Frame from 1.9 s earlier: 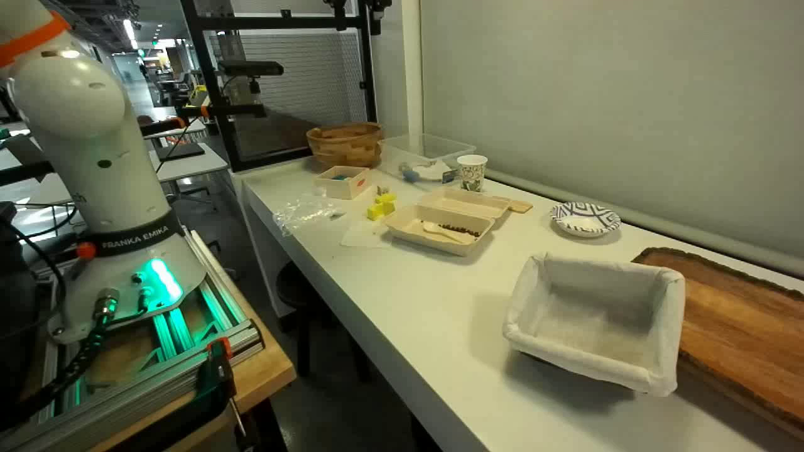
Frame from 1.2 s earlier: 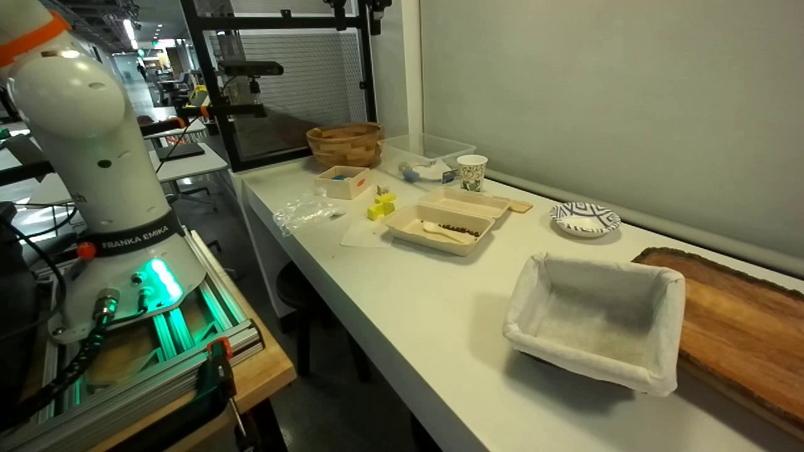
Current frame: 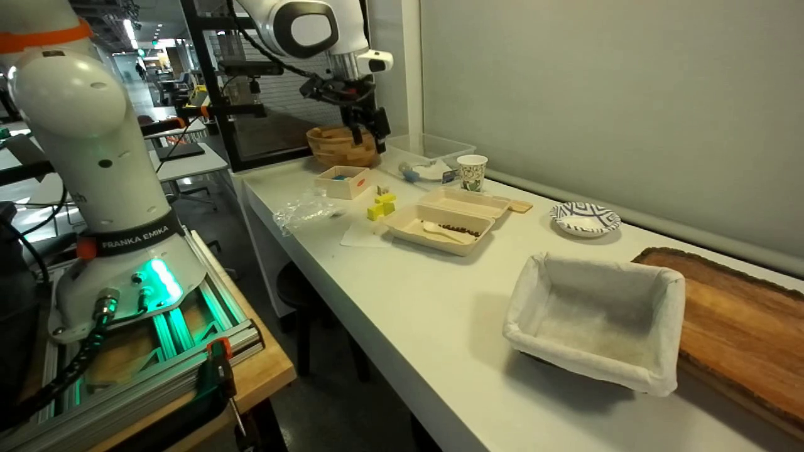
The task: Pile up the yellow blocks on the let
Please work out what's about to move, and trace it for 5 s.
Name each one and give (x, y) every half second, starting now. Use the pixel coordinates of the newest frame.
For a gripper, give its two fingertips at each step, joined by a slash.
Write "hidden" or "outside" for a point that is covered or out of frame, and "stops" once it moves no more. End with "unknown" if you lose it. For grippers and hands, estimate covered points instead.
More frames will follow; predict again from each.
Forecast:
yellow block: (376, 211) (376, 211) (376, 211) (376, 211) (376, 211) (376, 211) (376, 210) (376, 209) (379, 194) (384, 186) (388, 190)
gripper: (381, 153)/(359, 145) (382, 154)/(361, 146) (376, 164)/(355, 156) (373, 187)/(352, 179) (379, 202)/(357, 194) (381, 208)/(361, 202) (380, 208)/(369, 205) (380, 204)/(376, 203) (383, 187)/(379, 186) (386, 184)/(382, 183) (390, 189)/(387, 188)

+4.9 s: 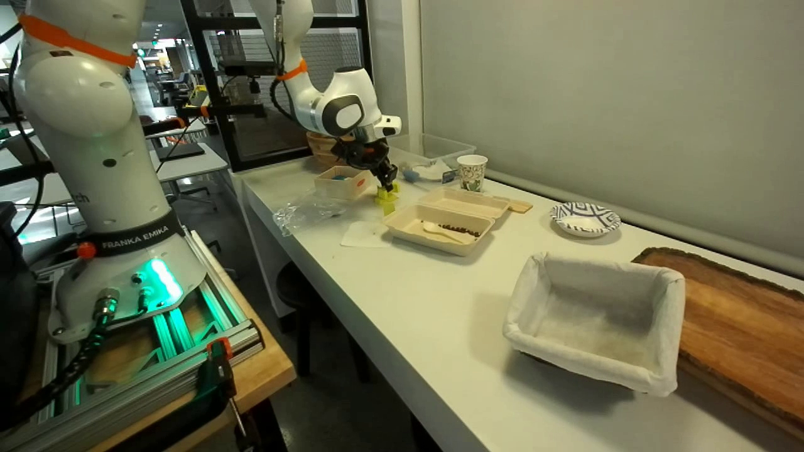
gripper: (389, 189)/(386, 187) (389, 189)/(386, 187) (386, 190)/(383, 188) (387, 189)/(385, 187) (389, 188)/(388, 186) (385, 189)/(384, 187) (386, 189)/(385, 187) (387, 189)/(387, 187) (386, 191)/(385, 182) (374, 176)/(371, 168) (376, 164)/(374, 161)

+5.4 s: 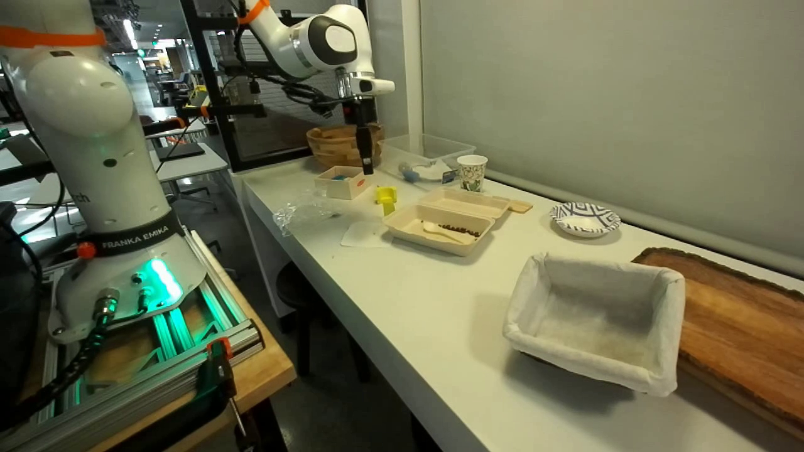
yellow block: (388, 210) (388, 210) (388, 210) (388, 210) (388, 211) (385, 204) (385, 184) (382, 171) (378, 158) (381, 158) (387, 154)
gripper: (370, 174)/(369, 170) (379, 198)/(378, 189) (380, 203)/(379, 193) (385, 206)/(385, 198) (390, 210)/(390, 205) (387, 202)/(387, 200) (392, 177)/(391, 175) (389, 156)/(388, 155) (375, 154)/(373, 153) (377, 151)/(375, 150) (382, 150)/(381, 149)

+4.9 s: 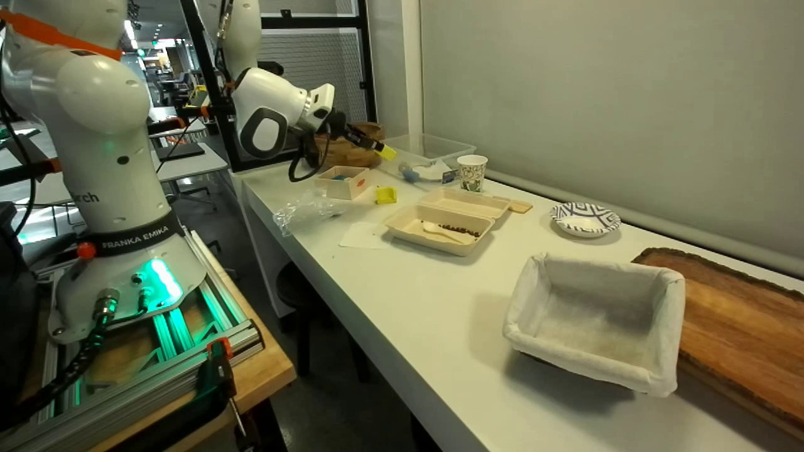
yellow block: (386, 151) (390, 165) (391, 171) (391, 176) (388, 183) (384, 193) (370, 207) stops
gripper: (381, 147)/(380, 146) (384, 160)/(383, 159) (388, 169)/(387, 168) (386, 176)/(385, 175) (385, 175)/(384, 174) (384, 176)/(383, 174) (383, 179)/(377, 171) (378, 179)/(371, 169) (371, 152)/(363, 146) (355, 158)/(346, 157) (350, 161)/(337, 157)

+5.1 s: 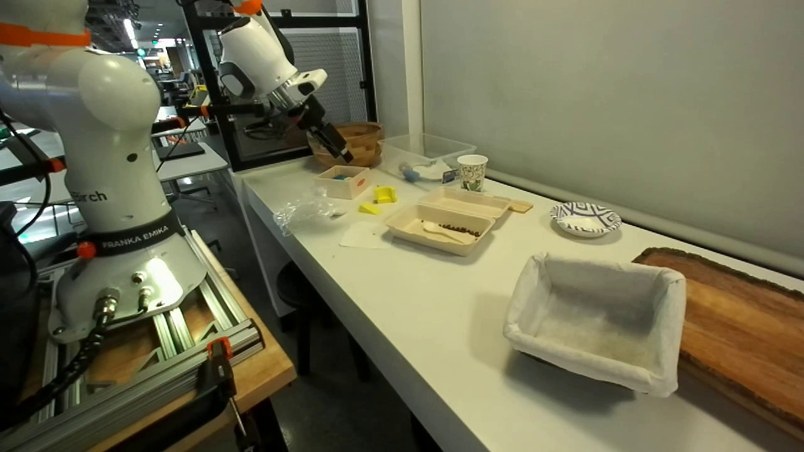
gripper: (350, 160)/(338, 156) (350, 172)/(335, 166) (368, 190)/(346, 182) (380, 195)/(356, 189) (379, 205)/(354, 199) (380, 206)/(355, 200) (381, 212)/(355, 207) (381, 213)/(355, 208) (381, 212)/(361, 209) (380, 209)/(363, 207) (376, 202)/(368, 201)

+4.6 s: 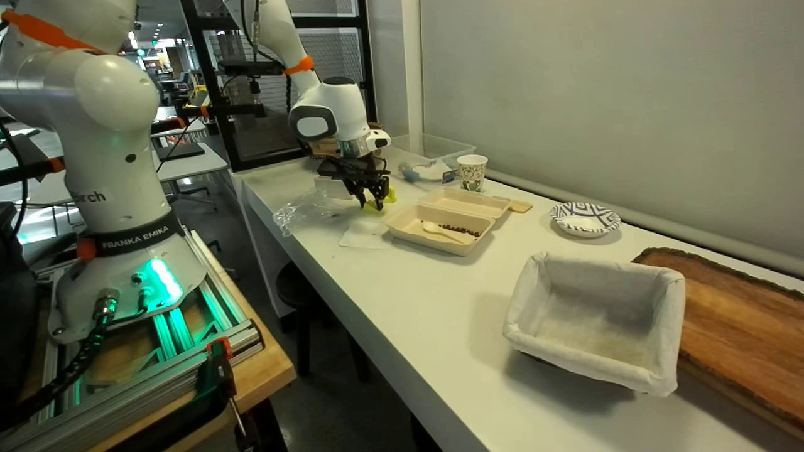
gripper: (379, 208)/(364, 205) (374, 200)/(369, 200) (373, 198)/(373, 198) (370, 200)/(370, 200) (365, 203)/(363, 202) (376, 181)/(367, 177) (378, 179)/(368, 171) (382, 189)/(383, 179) (359, 198)/(372, 190) (357, 202)/(373, 192) (352, 206)/(369, 197)

